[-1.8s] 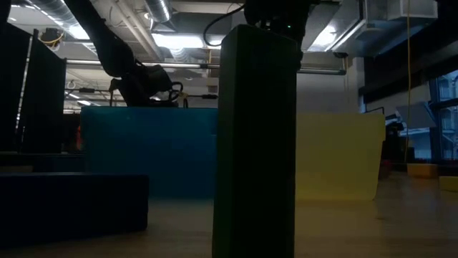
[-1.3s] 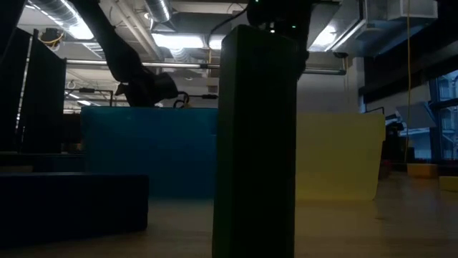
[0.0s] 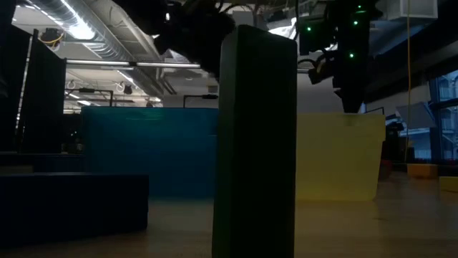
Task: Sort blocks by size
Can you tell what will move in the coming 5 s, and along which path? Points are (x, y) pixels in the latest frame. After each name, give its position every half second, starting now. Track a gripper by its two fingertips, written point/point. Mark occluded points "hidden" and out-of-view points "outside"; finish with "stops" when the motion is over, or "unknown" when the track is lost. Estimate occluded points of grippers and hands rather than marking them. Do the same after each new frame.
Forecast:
robot's left gripper: (252, 75)/(251, 71) (264, 109)/(264, 111) (259, 102)/(261, 102) (210, 94)/(212, 92) (194, 87)/(198, 85) (194, 87)/(199, 85) (194, 87)/(198, 85) (193, 88)/(197, 86) (178, 98)/(181, 96) (146, 110)/(147, 108) (138, 111)/(140, 109)
robot's right gripper: (349, 121)/(350, 119) (343, 123)/(344, 121) (340, 123)/(341, 121) (366, 132)/(355, 135) (371, 160)/(355, 157) (373, 155)/(354, 152) (390, 160)/(367, 158) (393, 175)/(369, 172) (372, 158)/(358, 159) (302, 81)/(292, 87) (285, 85)/(271, 93)

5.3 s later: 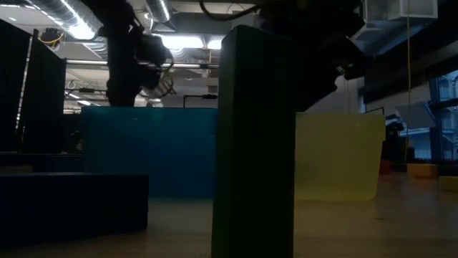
robot's left gripper: (123, 123)/(127, 121) (106, 147)/(107, 146) (99, 154)/(99, 154) (99, 155)/(99, 155) (96, 160)/(96, 160) (99, 159)/(99, 160) (110, 159)/(109, 160) (110, 159)/(110, 160) (122, 152)/(123, 152) (173, 113)/(176, 111) (238, 105)/(240, 100)
robot's right gripper: (276, 115)/(262, 118) (274, 114)/(261, 116) (274, 114)/(261, 116) (278, 115)/(264, 118) (287, 111)/(273, 114) (288, 102)/(274, 106) (292, 103)/(277, 108) (303, 105)/(287, 109) (309, 93)/(295, 95) (336, 100)/(327, 102) (336, 109)/(333, 109)

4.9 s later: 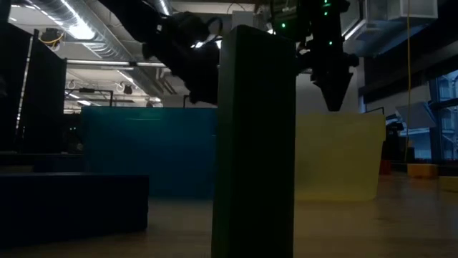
robot's left gripper: (227, 105)/(229, 100) (259, 118)/(261, 116) (244, 123)/(246, 121) (230, 122)/(231, 119) (222, 114)/(222, 111) (184, 82)/(181, 78) (144, 96)/(141, 91) (140, 100)/(136, 95) (132, 132)/(129, 133) (119, 158)/(117, 159) (121, 162)/(120, 163)
robot's right gripper: (336, 108)/(332, 108) (337, 110)/(336, 111) (359, 131)/(356, 131) (376, 161)/(371, 157) (383, 168)/(382, 168) (382, 145)/(381, 145) (288, 112)/(288, 113) (260, 98)/(261, 99) (261, 99)/(262, 100) (261, 99)/(262, 100) (283, 98)/(283, 100)

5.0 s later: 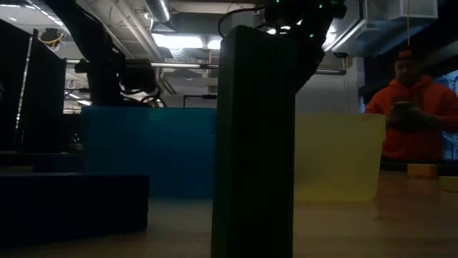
small red block: hidden hidden hidden hidden hidden hidden hidden hidden hidden (305, 99) (296, 90)
robot's left gripper: (121, 162)/(120, 163) (149, 127)/(149, 127) (190, 120)/(191, 116) (194, 129)/(194, 125) (180, 108)/(179, 104) (171, 102)/(170, 98) (169, 103)/(168, 99) (169, 103)/(168, 99) (169, 103)/(168, 99) (166, 104)/(165, 100) (108, 113)/(104, 106)
robot's right gripper: (283, 98)/(283, 100) (321, 109)/(319, 108) (313, 126)/(315, 124) (305, 125)/(306, 124) (296, 122)/(300, 120) (296, 128)/(296, 127) (304, 158)/(301, 156) (309, 167)/(307, 165) (310, 134)/(307, 134) (296, 96)/(291, 102) (282, 77)/(269, 84)

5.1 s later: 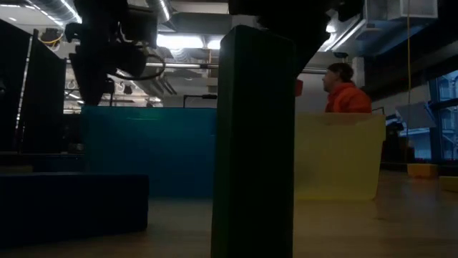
robot's left gripper: (90, 112)/(87, 105) (80, 110)/(83, 104) (87, 114)/(93, 112) (59, 136)/(70, 136) (68, 153)/(79, 152) (74, 165)/(85, 162) (75, 162)/(81, 159) (73, 162)/(77, 158) (73, 159)/(78, 154) (77, 160)/(80, 157) (75, 162)/(76, 161)
robot's right gripper: (275, 84)/(262, 89) (271, 90)/(256, 95) (276, 92)/(261, 96) (319, 100)/(299, 102) (319, 100)/(300, 102) (319, 100)/(301, 102) (318, 100)/(300, 102) (317, 100)/(301, 102) (316, 100)/(301, 102) (316, 100)/(301, 102) (312, 100)/(298, 102)

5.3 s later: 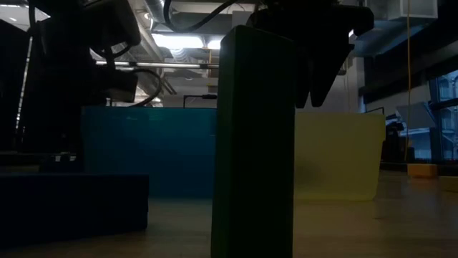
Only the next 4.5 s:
dark blue block: (64, 166) (68, 166) (71, 166) (72, 166) (72, 166) (72, 165) (80, 138) (143, 65) hidden hidden
robot's left gripper: (93, 162)/(90, 160) (94, 160)/(93, 160) (98, 151)/(98, 151) (75, 143)/(73, 141) (79, 156)/(69, 155) (82, 167)/(70, 169) (83, 155)/(76, 155) (144, 74)/(139, 67) (230, 51)/(228, 43) (263, 94)/(263, 92)
robot's right gripper: (312, 100)/(298, 102) (313, 100)/(298, 102) (313, 100)/(299, 102) (313, 100)/(298, 102) (322, 94)/(307, 96) (324, 45)/(319, 48) (364, 76)/(366, 81) (356, 96)/(371, 97) (367, 108)/(393, 110) (393, 108)/(427, 107)

